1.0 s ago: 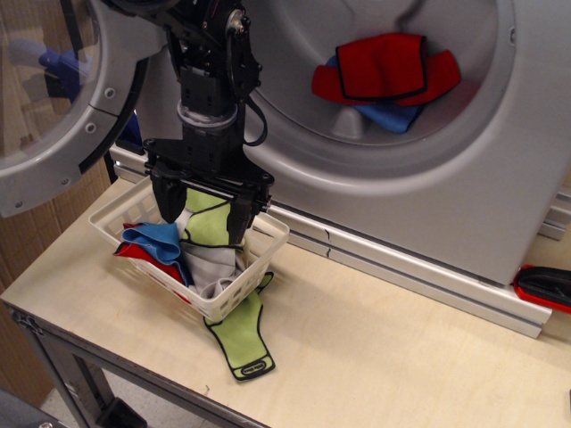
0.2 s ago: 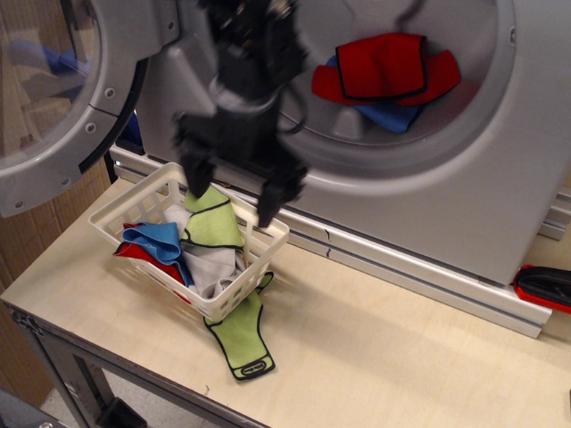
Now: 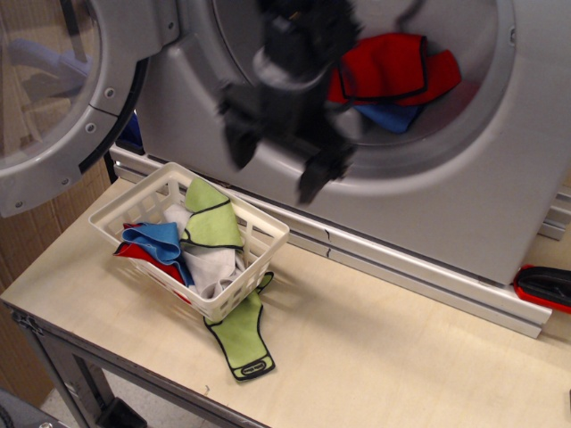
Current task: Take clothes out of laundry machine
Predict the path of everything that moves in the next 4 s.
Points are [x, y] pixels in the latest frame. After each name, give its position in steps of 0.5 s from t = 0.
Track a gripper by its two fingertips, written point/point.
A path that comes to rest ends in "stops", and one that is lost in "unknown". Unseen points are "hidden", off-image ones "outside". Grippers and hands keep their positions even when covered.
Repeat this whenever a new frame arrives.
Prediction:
red cloth with black trim: [385, 72] [385, 72] [385, 72] [381, 84] [374, 85] [311, 141] [248, 197] [200, 203] [203, 211]
blue cloth: [380, 95] [380, 95] [380, 95] [379, 109] [361, 115] [301, 179] [240, 243] [198, 247] [203, 246]
black robot gripper: [240, 168]/[304, 202] [301, 95]/[359, 129] [340, 81]/[391, 112] [338, 96]/[376, 121] [335, 101]/[354, 112] [273, 165]/[295, 174] [211, 229]/[236, 235] [164, 238]/[192, 239] [158, 241]/[202, 242]

